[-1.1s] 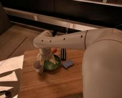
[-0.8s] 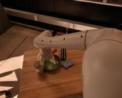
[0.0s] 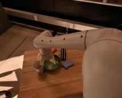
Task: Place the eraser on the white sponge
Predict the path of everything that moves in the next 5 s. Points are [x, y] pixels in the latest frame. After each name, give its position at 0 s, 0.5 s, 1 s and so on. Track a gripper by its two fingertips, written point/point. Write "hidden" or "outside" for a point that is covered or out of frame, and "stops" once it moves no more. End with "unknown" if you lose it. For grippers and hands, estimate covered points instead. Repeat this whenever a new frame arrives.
robot's right gripper: [42, 65]/[54, 63] [42, 65]/[54, 63] [42, 64]/[54, 63] [48, 51]/[59, 49] [49, 49]/[60, 46] [52, 49]/[62, 46] [54, 48]/[64, 45] [57, 50]/[66, 48] [58, 50]/[67, 48] [57, 52]/[66, 50] [58, 54]/[66, 52]

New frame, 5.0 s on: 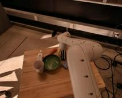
black eraser with white stripe: [63, 54] [63, 54] [64, 54] [65, 53] [65, 56] [67, 59] [67, 61] stops
robot's right gripper: [58, 54]/[66, 52] [60, 53]/[66, 52] [63, 51]/[64, 50] [64, 49]/[65, 49] [64, 52]/[65, 52] [67, 56]/[67, 56] [67, 57]/[68, 57] [66, 58]/[67, 58] [66, 58]/[67, 58] [66, 58]/[67, 58] [63, 59]/[71, 57]

